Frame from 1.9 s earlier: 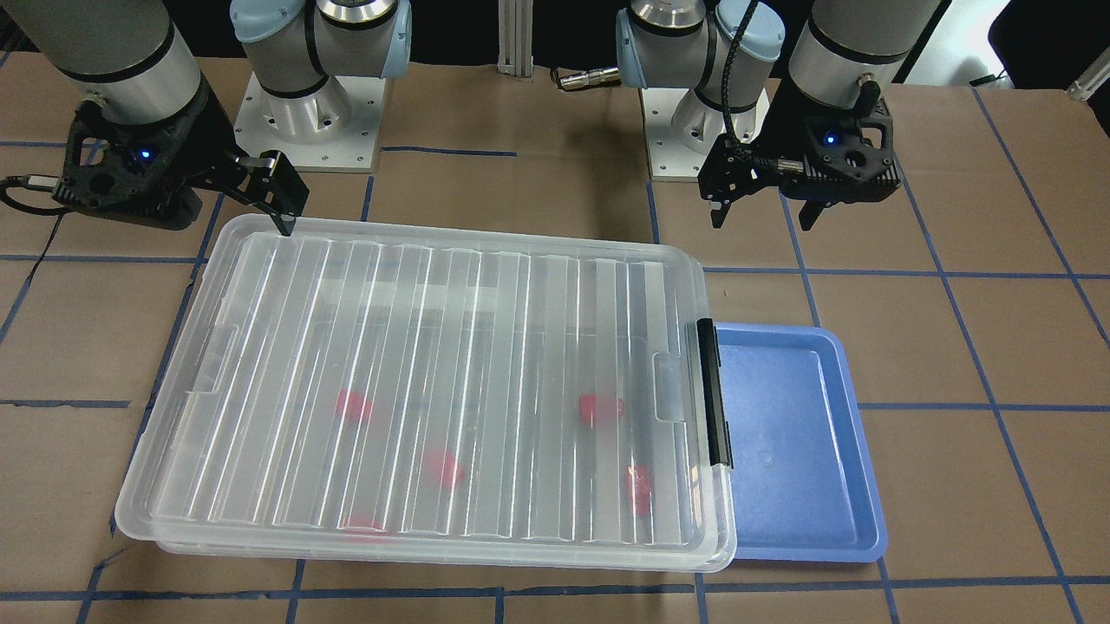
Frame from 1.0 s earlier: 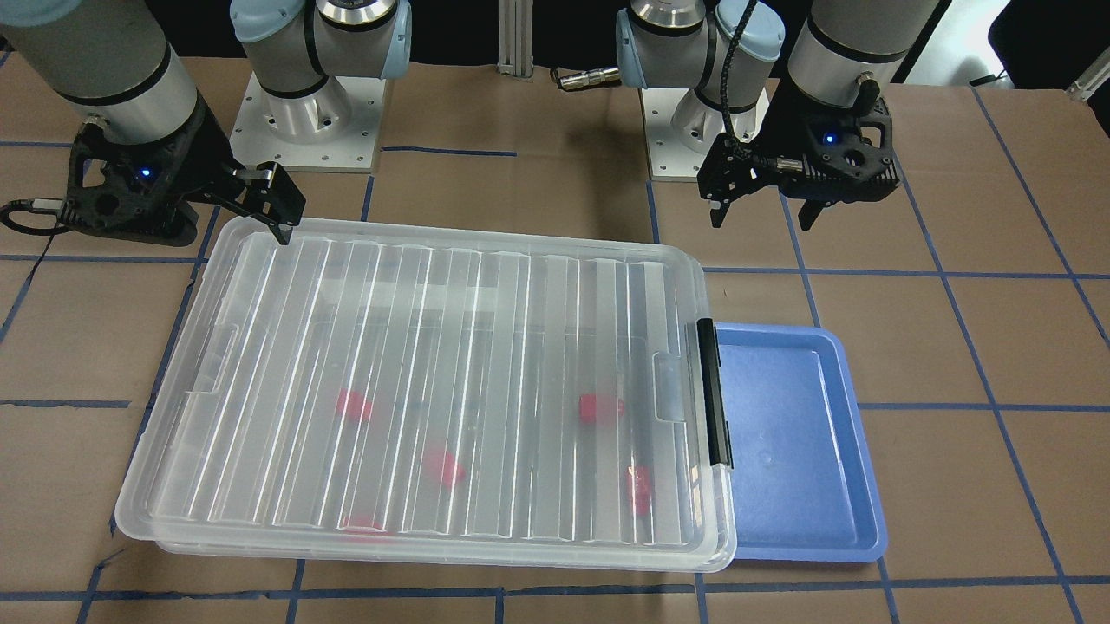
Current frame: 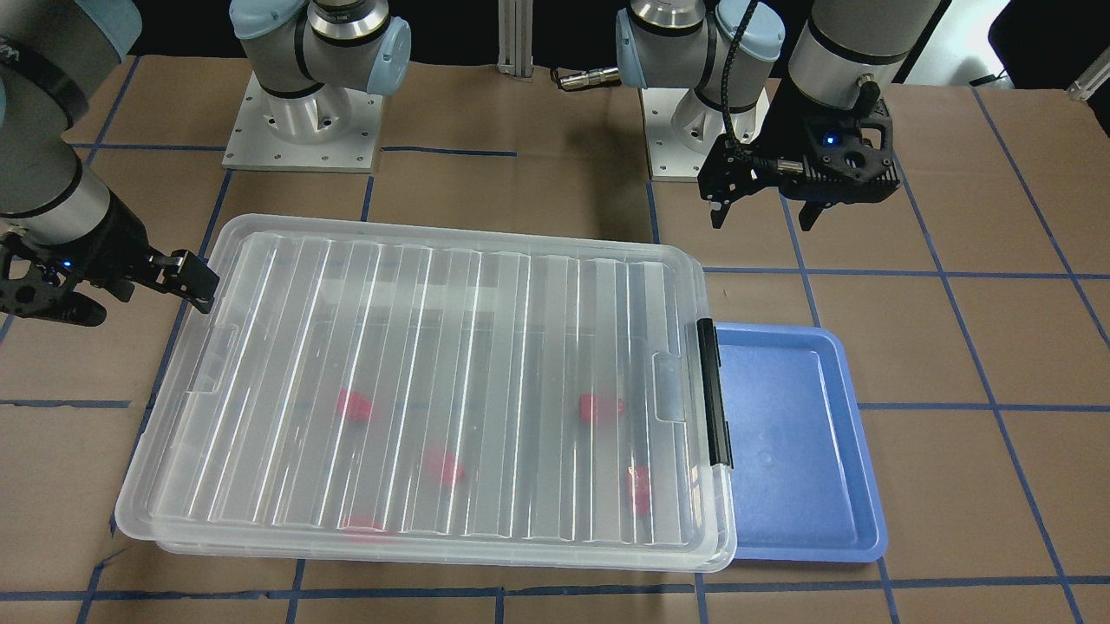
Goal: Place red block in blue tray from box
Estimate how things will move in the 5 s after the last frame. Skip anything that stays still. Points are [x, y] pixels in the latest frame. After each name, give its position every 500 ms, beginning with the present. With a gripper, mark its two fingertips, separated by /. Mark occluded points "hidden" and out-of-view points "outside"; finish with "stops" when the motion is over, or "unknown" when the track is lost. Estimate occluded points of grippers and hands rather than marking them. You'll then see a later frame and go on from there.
clear plastic box lid: [434, 387] [434, 387] [420, 387] [398, 387] [337, 382] [300, 379] [281, 378] [267, 378] stops
robot's left gripper: [798, 227]/[718, 225] [797, 227]/[717, 225] [796, 233]/[715, 227] [794, 250]/[717, 221] [783, 294]/[732, 236] [730, 339]/[702, 274] [639, 378]/[628, 313] [620, 404]/[613, 341] [614, 428]/[607, 367] [605, 444]/[600, 388] [604, 427]/[601, 404]
robot's right gripper: [207, 306]/[133, 295] [213, 309]/[140, 299] [205, 321]/[130, 315] [175, 326]/[98, 323] [113, 317]/[34, 316] [43, 305]/outside outside outside [67, 248]/outside [222, 236]/[133, 222] [279, 234]/[190, 223]

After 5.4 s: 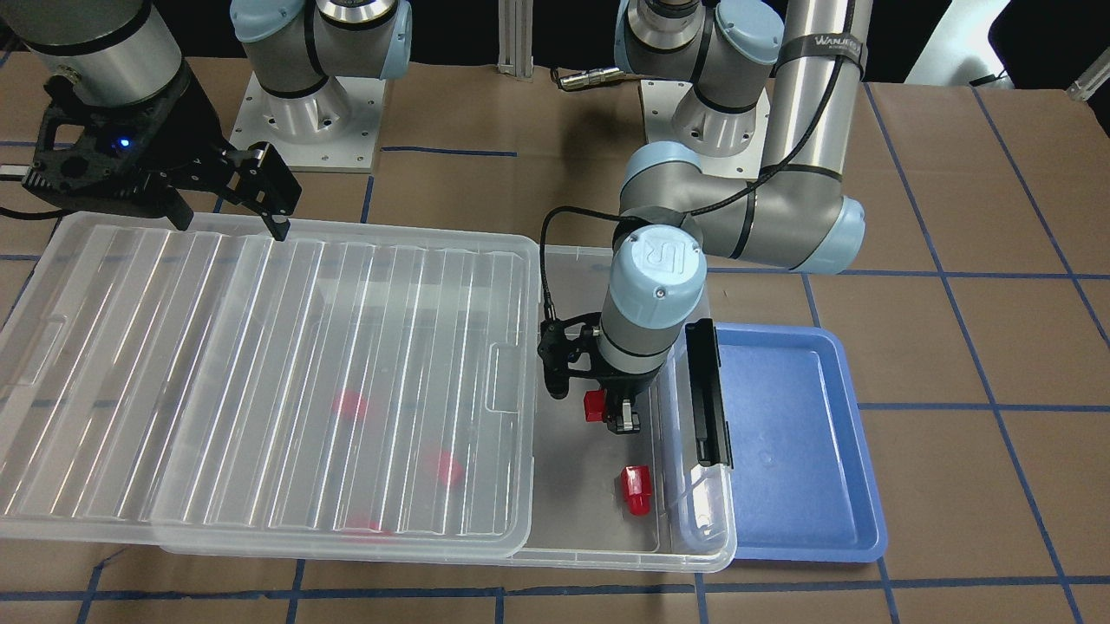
clear plastic box lid: [267, 378] [267, 378] [267, 378] [267, 378] [267, 378] [267, 378] [267, 378] [309, 380] [354, 383] [393, 385] [415, 386]
red block: [604, 406] [671, 395] [738, 384] [781, 385] [769, 408] stops
robot's left gripper: [610, 416]/[607, 393] [676, 369]/[669, 343] [794, 371]/[787, 345] [785, 400]/[781, 377] [774, 419]/[770, 397] [770, 420]/[767, 398] [772, 430]/[766, 392] [802, 400]/[787, 335] [822, 316]/[797, 249] [820, 283]/[769, 224] [783, 257]/[703, 230]
robot's right gripper: [281, 234]/[192, 224] [281, 235]/[193, 225] [256, 240]/[165, 231] [116, 248]/[22, 243] outside outside [12, 320]/outside [64, 322]/outside [122, 315]/[53, 314] [158, 317]/[87, 318] [179, 318]/[106, 317]

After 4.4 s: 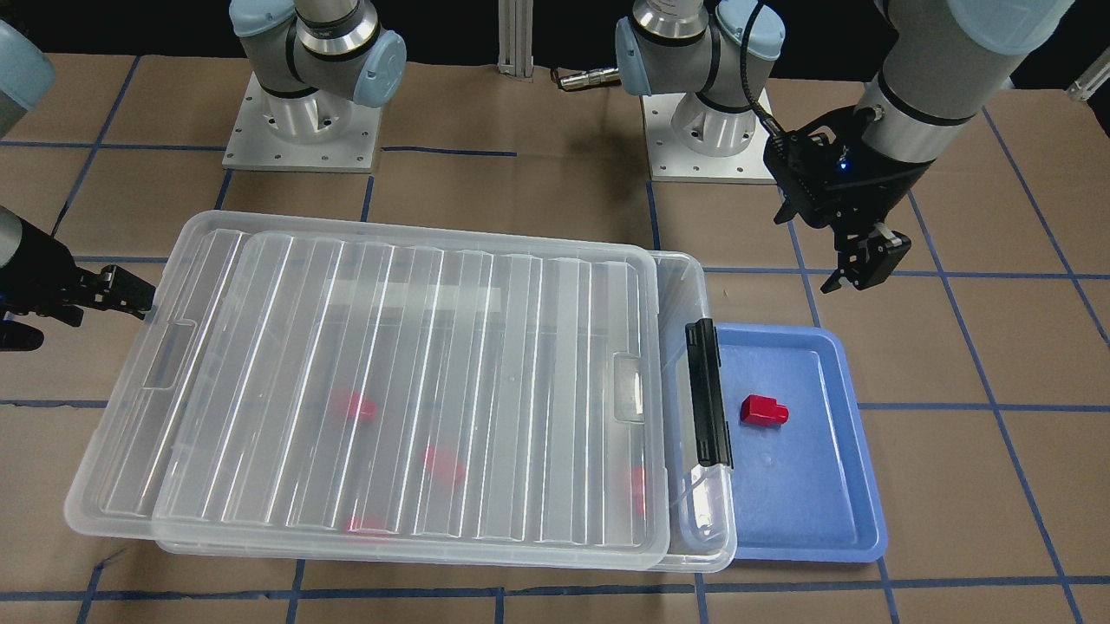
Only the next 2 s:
clear plastic box lid: [388, 385] [410, 386] [425, 387] stops
robot's left gripper: [824, 288]/[780, 226] [791, 263]/[715, 227] [772, 240]/[689, 235] [778, 236]/[693, 233] [781, 237]/[697, 234]
robot's right gripper: [153, 317]/[82, 318] [179, 318]/[107, 317] [141, 308]/[59, 306] [190, 271]/[100, 263] [272, 253]/[182, 244]

